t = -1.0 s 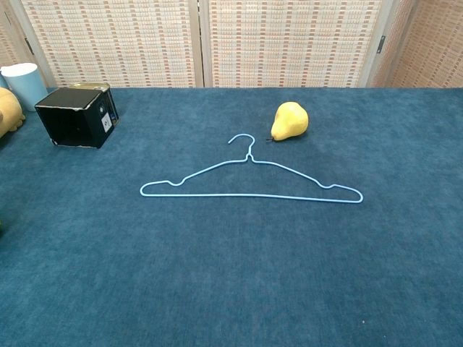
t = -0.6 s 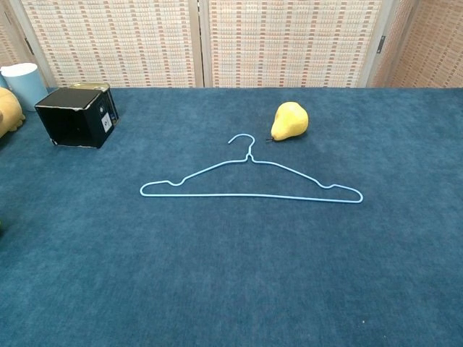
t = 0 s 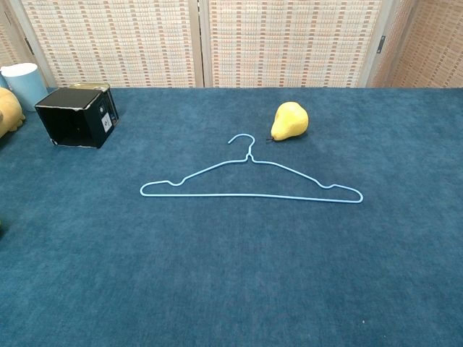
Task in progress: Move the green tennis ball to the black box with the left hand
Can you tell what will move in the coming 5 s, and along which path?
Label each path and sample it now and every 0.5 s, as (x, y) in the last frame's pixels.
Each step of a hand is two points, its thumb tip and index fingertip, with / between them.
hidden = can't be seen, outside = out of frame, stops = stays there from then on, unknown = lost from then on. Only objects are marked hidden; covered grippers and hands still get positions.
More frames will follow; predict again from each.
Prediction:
green tennis ball: hidden hidden hidden hidden (0, 218) (2, 207) (9, 195) (18, 184) (35, 167) (46, 154) (66, 136)
left robot hand: outside outside outside outside outside outside (14, 223)/(6, 219) (23, 214)/(14, 210) (38, 194)/(28, 190) (60, 169)/(48, 169) (66, 166)/(63, 157)

